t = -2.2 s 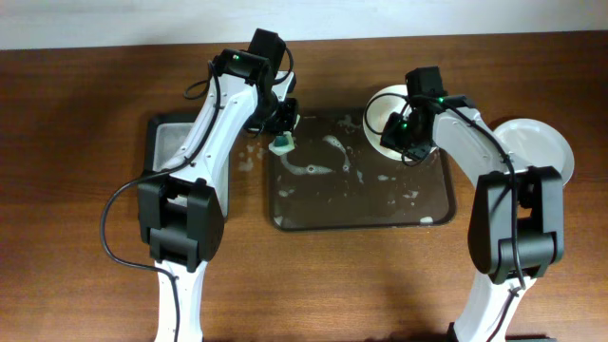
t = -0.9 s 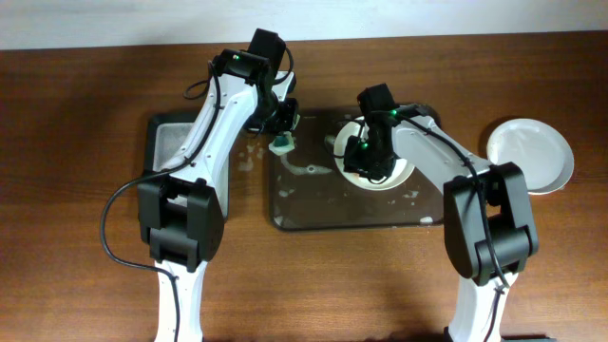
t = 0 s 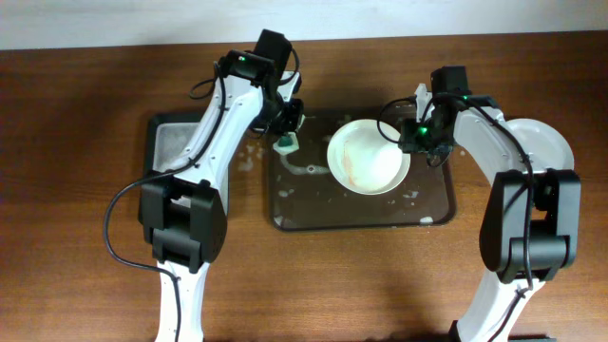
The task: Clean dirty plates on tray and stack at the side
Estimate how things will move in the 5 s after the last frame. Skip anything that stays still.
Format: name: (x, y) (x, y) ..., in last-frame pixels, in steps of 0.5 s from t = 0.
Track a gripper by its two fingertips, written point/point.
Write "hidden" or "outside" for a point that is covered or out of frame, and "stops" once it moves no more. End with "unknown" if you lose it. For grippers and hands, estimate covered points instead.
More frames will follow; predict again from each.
white plate with smear: (369, 157) (369, 157) (353, 161) (348, 159) (343, 157) (338, 156) (337, 159) (336, 162) (336, 156) stops
green and yellow sponge: (289, 136) (291, 136) (293, 134) (304, 144) (316, 155) (324, 162) (320, 154) (315, 146) (323, 153) (326, 157) (315, 155)
robot's left gripper: (290, 132)/(290, 132) (292, 132)/(292, 132) (293, 129)/(293, 129) (302, 119)/(302, 119) (326, 155)/(326, 155) (330, 155)/(330, 155) (325, 118)/(325, 118) (315, 139)/(315, 139) (328, 182)/(328, 182) (327, 146)/(327, 146) (309, 155)/(309, 155)
robot's right gripper: (400, 145)/(414, 146) (402, 152)/(406, 153) (391, 162)/(391, 162) (376, 159)/(376, 159) stops

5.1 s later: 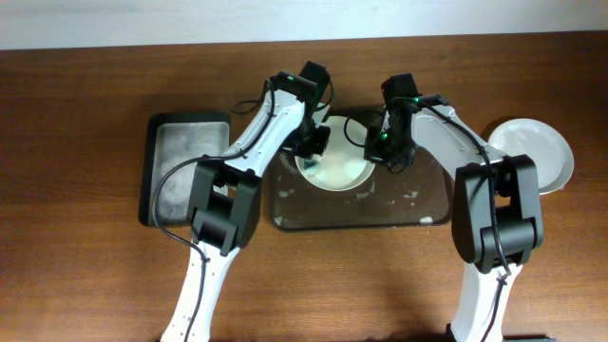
green and yellow sponge: (313, 155) (331, 148) (322, 145) (313, 158) (326, 151) (339, 143) (326, 158) (325, 162) (316, 147) (303, 136) (296, 135)
robot's left gripper: (313, 160)/(313, 160) (334, 149)/(334, 149) (319, 138)/(319, 138) (306, 167)/(306, 167) (338, 156)/(338, 156) (335, 141)/(335, 141) (324, 157)/(324, 157) (330, 167)/(330, 167) (310, 148)/(310, 148) (302, 138)/(302, 138) (308, 156)/(308, 156)

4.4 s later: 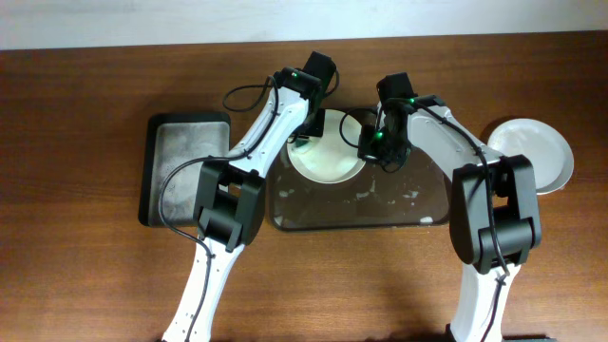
white plate with smear: (327, 146) (329, 152) (343, 153) hidden (420, 122) (418, 125) (433, 123) (452, 119) (527, 132) (537, 146) (525, 147)
green and yellow sponge: (304, 136) (298, 135) (273, 116) (248, 99) (245, 98) (245, 98) (245, 98) (245, 98) (245, 98) (242, 98) (231, 89)
robot's left gripper: (300, 134)/(300, 134) (312, 162)/(312, 162) (274, 114)/(274, 114) (243, 95)/(243, 95) (245, 96)/(245, 96) (245, 96)/(245, 96) (245, 96)/(245, 96) (244, 96)/(244, 96) (244, 96)/(244, 96) (244, 96)/(244, 96) (228, 90)/(228, 90)
robot's right gripper: (366, 159)/(366, 159) (369, 161)/(369, 161) (377, 161)/(378, 161) (445, 130)/(445, 130) (434, 127)/(434, 127) (436, 132)/(436, 132) (432, 137)/(432, 137) (456, 136)/(456, 136) (575, 158)/(575, 158) (568, 188)/(568, 188) (546, 162)/(556, 177)

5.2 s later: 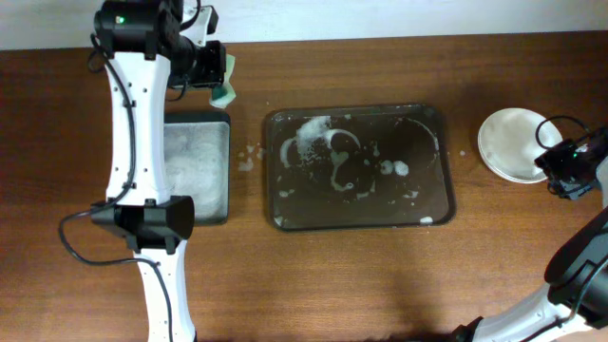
green and yellow sponge: (224, 82) (210, 107) (203, 151) (205, 163) stops
robot's left gripper: (222, 79)/(222, 79) (205, 96)/(205, 96) (186, 142)/(202, 140) (169, 141)/(213, 136) (122, 110)/(183, 99) (130, 109)/(189, 99) stops
robot's right gripper: (536, 162)/(548, 180) (482, 117)/(504, 131) (464, 116)/(490, 129) (464, 120)/(490, 132) (461, 126)/(487, 138) (479, 114)/(511, 124) (478, 126)/(531, 138) (475, 122)/(530, 130) (442, 179)/(494, 174) (425, 207)/(474, 200) (423, 209)/(472, 203)

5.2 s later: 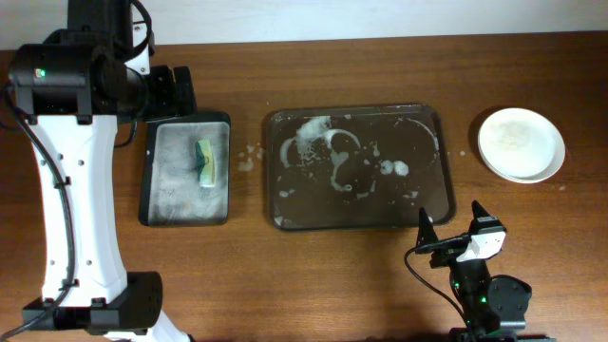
robot's left gripper: (131, 109)/(190, 99) (130, 101)/(189, 91) (130, 42)/(197, 40) (120, 151)/(181, 146) (147, 210)/(199, 206) (146, 215)/(198, 211) (148, 216)/(199, 212) stops

